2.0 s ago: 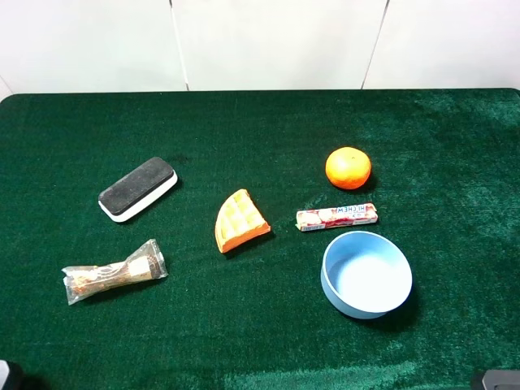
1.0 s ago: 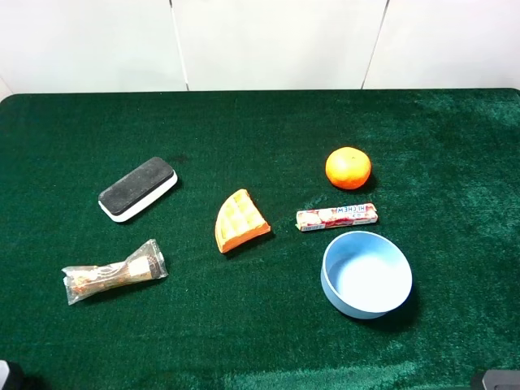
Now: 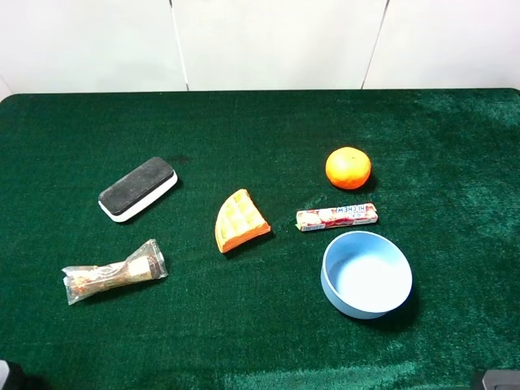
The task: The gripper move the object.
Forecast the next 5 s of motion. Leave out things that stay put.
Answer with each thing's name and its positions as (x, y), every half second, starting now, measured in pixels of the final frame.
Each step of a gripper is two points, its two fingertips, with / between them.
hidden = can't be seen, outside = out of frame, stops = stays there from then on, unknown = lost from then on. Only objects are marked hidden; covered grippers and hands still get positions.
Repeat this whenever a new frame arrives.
black and white board eraser: (138, 189) (138, 189) (138, 189) (138, 189) (138, 189) (138, 189) (138, 189) (138, 189) (138, 189) (136, 186) (162, 132)
black robot gripper: outside (30, 198)/(32, 191) (50, 191)/(52, 184) (94, 172)/(96, 166) (140, 192)/(133, 182) (144, 201)/(129, 181) (148, 206)/(129, 180) (149, 206)/(129, 181) (146, 205)/(129, 181) (142, 201)/(129, 179) (167, 149)/(156, 125)

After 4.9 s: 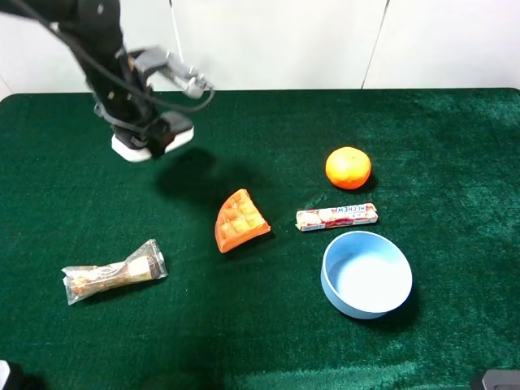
black and white board eraser: (153, 136) (212, 110) (261, 136) (279, 150) (274, 153) stops
black robot gripper: (158, 154)/(146, 129) (216, 129)/(208, 103) (262, 155)/(258, 130) (279, 169)/(276, 143) (275, 172)/(269, 146) (274, 172)/(267, 147) (272, 176)/(265, 146) (269, 167)/(261, 135) (264, 134)/(257, 108) (223, 95)/(223, 77) (92, 179)/(98, 164)

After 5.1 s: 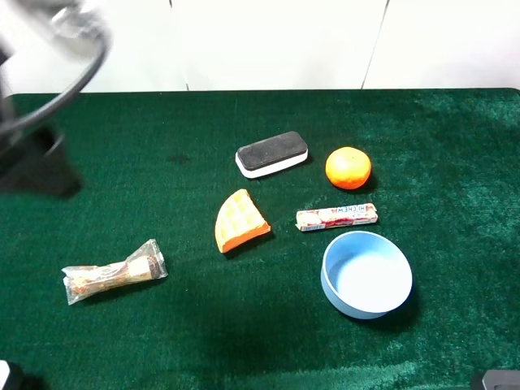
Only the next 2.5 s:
black robot gripper: (69, 195)/(76, 180) (6, 314)/(13, 303) outside outside outside outside

